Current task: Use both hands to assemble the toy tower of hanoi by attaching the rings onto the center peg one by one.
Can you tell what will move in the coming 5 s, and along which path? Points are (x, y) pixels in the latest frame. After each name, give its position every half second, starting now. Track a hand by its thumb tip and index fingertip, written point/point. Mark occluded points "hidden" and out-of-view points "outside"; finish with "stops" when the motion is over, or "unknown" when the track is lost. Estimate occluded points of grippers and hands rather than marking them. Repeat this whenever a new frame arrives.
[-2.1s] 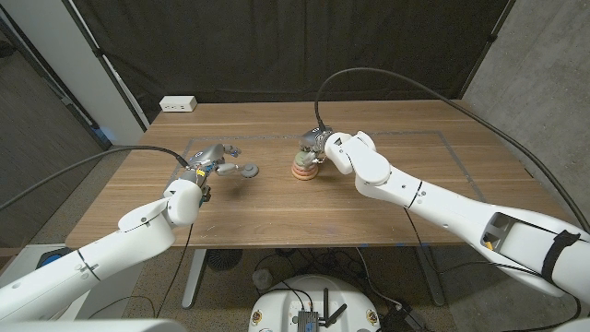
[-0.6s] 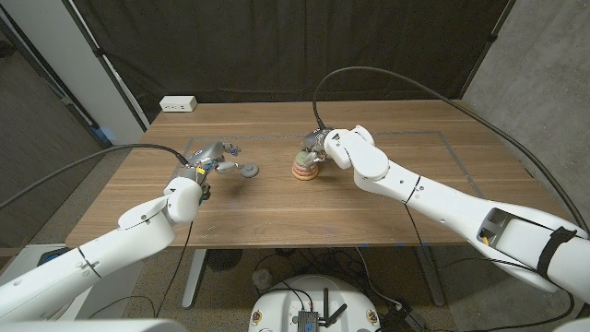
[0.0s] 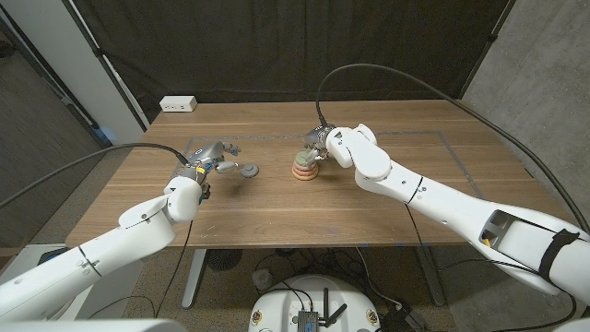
right robot hand: (307, 163)/(306, 148) (311, 160)/(312, 145) (319, 155)/(320, 138) (327, 151)/(329, 134) (337, 148)/(339, 131) (348, 148)/(350, 130) (354, 149)/(357, 131) (360, 151)/(365, 133) (364, 153)/(367, 134) stops

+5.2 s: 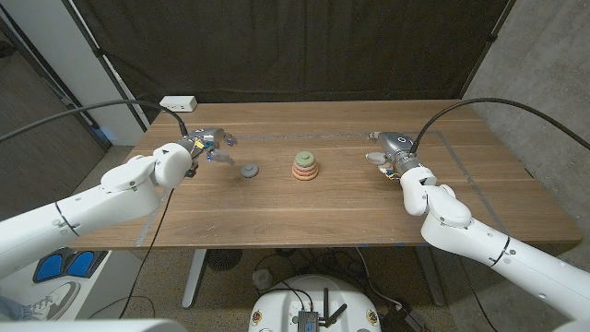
left robot hand: (233, 163)/(236, 142) (232, 164)/(238, 145) (235, 166)/(242, 148) (238, 169)/(245, 152) (242, 173)/(248, 156) (245, 176)/(252, 160) stops

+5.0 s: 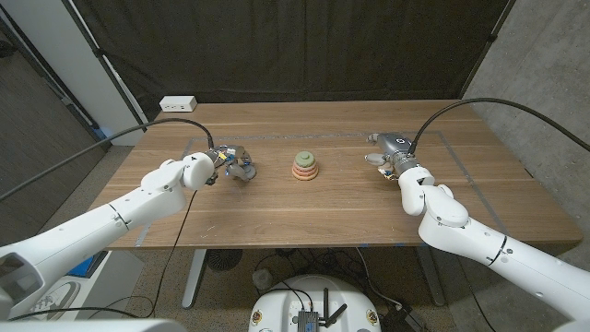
blue-gray ring: (247, 172) (245, 168) (244, 161) (243, 154) (245, 150) (250, 146) (258, 143) (268, 141) (277, 141) (286, 142) (294, 144)
left robot hand: (246, 180)/(250, 163) (243, 177)/(248, 161) (241, 169)/(246, 155) (239, 160)/(245, 147) (242, 156)/(248, 143) (248, 154)/(253, 139) (255, 151)/(261, 135) (264, 150)/(271, 134) (273, 149)/(281, 134) (281, 148)/(290, 134) (288, 150)/(298, 136)

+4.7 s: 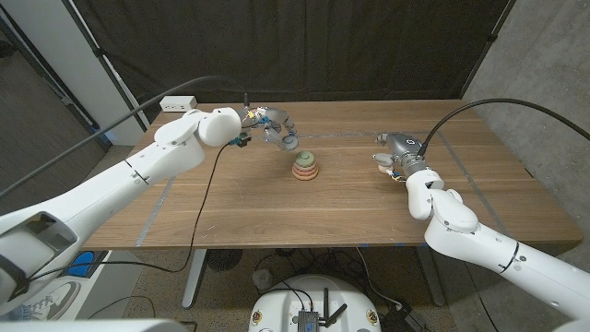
blue-gray ring: (289, 142) (297, 145) (301, 148) (304, 150) stops
left robot hand: (284, 148)/(293, 135) (291, 151)/(301, 137) (296, 154)/(305, 139) (298, 156)/(308, 142) (300, 158)/(311, 145) (299, 158)/(310, 146) (299, 159)/(309, 146) (298, 160)/(309, 146) (297, 160)/(310, 146) stops

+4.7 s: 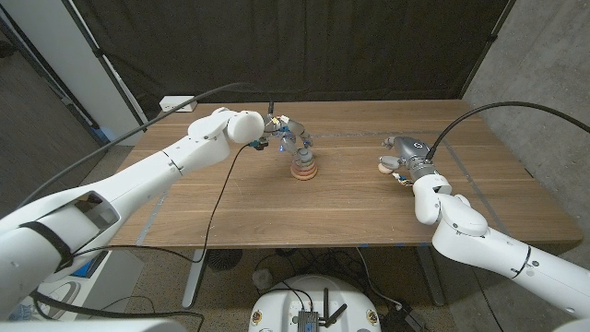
left robot hand: (296, 160)/(311, 145) (291, 159)/(304, 142) (287, 159)/(296, 140) (277, 158)/(285, 139) (267, 158)/(272, 139) (257, 158)/(260, 140) (249, 160)/(250, 142) (242, 163)/(240, 144) (240, 163)/(237, 145) (238, 163)/(235, 144) (237, 161)/(233, 142)

